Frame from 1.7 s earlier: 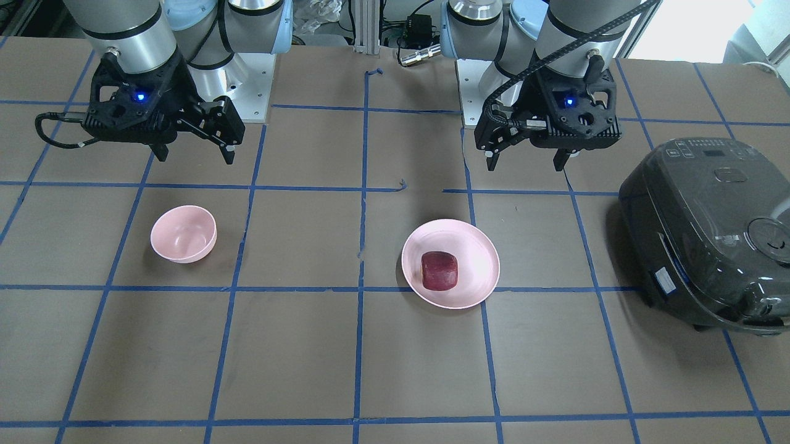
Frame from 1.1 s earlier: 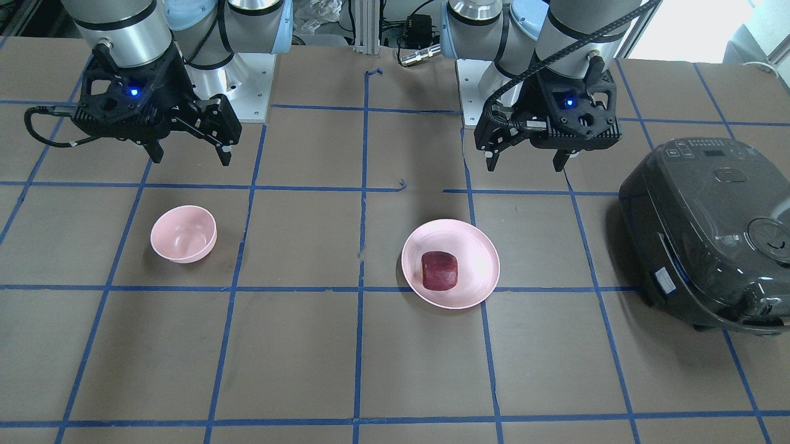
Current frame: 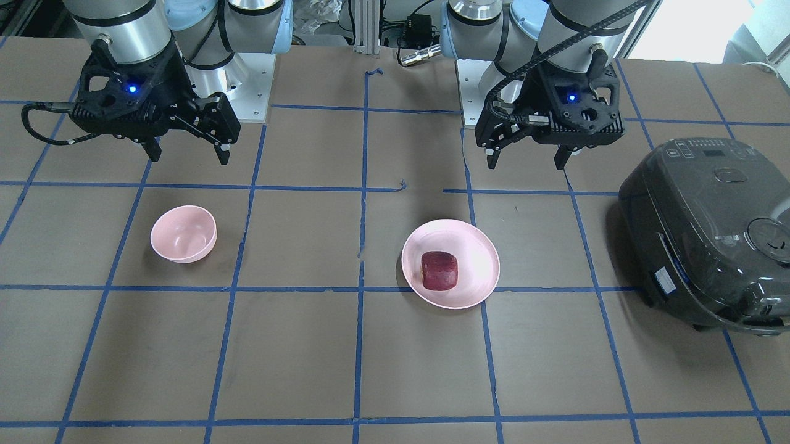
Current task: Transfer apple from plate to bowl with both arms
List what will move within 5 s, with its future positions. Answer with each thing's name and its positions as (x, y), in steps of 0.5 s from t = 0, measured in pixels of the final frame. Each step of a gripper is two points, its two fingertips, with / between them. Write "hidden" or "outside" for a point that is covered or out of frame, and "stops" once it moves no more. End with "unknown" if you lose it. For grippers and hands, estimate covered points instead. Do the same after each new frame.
small pink bowl: (184, 234) (184, 234) (184, 234) (184, 234) (184, 234) (184, 234) (184, 234) (184, 234) (184, 234) (184, 234) (209, 233)
robot's left gripper: (554, 165)/(493, 166) (552, 169)/(491, 169) (553, 166)/(492, 167) (553, 162)/(492, 162) (552, 163)/(491, 163) (537, 192)/(479, 196) (493, 243)/(444, 249) (467, 262)/(423, 267) (463, 268)/(420, 272) (460, 273)/(423, 274) (465, 277)/(429, 275)
robot's right gripper: (223, 160)/(161, 157) (223, 160)/(161, 157) (222, 162)/(159, 159) (221, 166)/(158, 163) (223, 166)/(160, 164) (215, 177)/(152, 174) (160, 209)/(99, 214) (153, 244)/(102, 255) (174, 236)/(130, 249) (173, 238)/(150, 245) (162, 240)/(160, 240)

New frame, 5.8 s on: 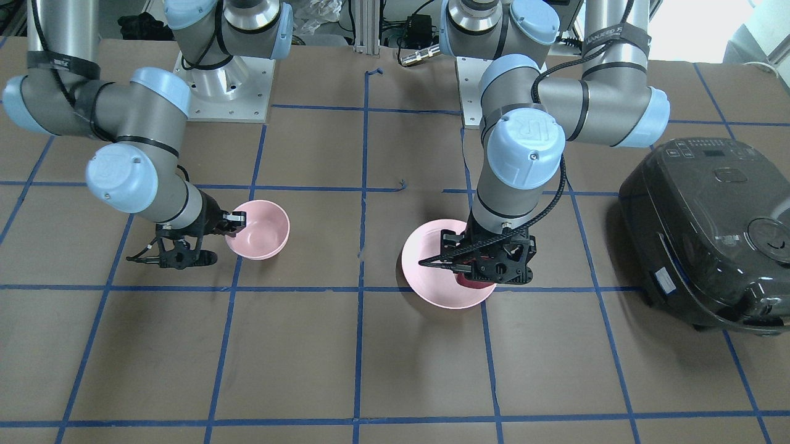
dark red apple: (475, 270) (470, 264) (465, 259) (446, 251) (383, 238) (321, 224) (298, 223) (290, 227) stops
small pink bowl: (258, 229) (269, 230) (280, 231) (289, 232) stops
robot's left gripper: (494, 272)/(455, 269) (504, 267)/(465, 264) (492, 264)/(453, 261) (469, 252)/(430, 250) (395, 229)/(356, 228) (334, 222)/(296, 220) (310, 227)/(274, 225) (307, 230)/(272, 228) (307, 234)/(272, 233) (306, 236)/(270, 235) (307, 232)/(262, 229)
robot's right gripper: (231, 231)/(229, 231) (262, 226)/(260, 226) (266, 230)/(261, 230) (259, 232)/(226, 233) (188, 222)/(133, 219) (118, 178)/(56, 171) (119, 155)/(56, 154) (114, 133)/(49, 134) (93, 149)/(23, 148) (93, 158)/(24, 155) (92, 161)/(22, 158)

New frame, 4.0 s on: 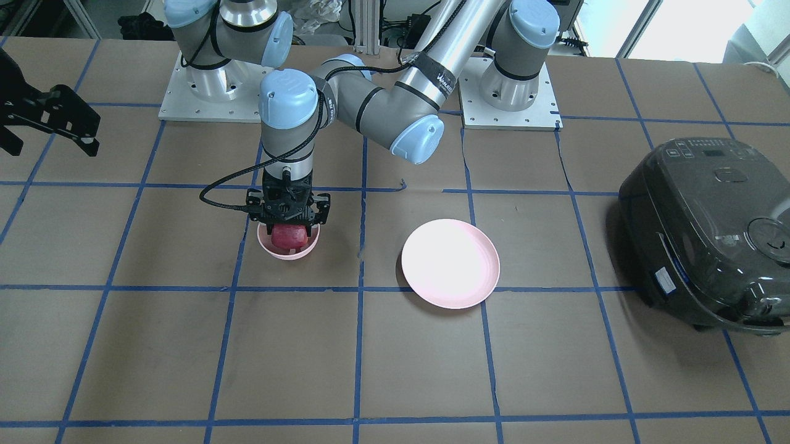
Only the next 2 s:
robot's left gripper: (307, 234)/(272, 233) (306, 236)/(270, 235) (307, 231)/(261, 229) (336, 219)/(287, 215) (451, 208)/(398, 210)
robot's right gripper: (93, 150)/(23, 149) (93, 158)/(24, 155) (92, 161)/(22, 158) (116, 160)/(47, 158) (196, 155)/(130, 151)

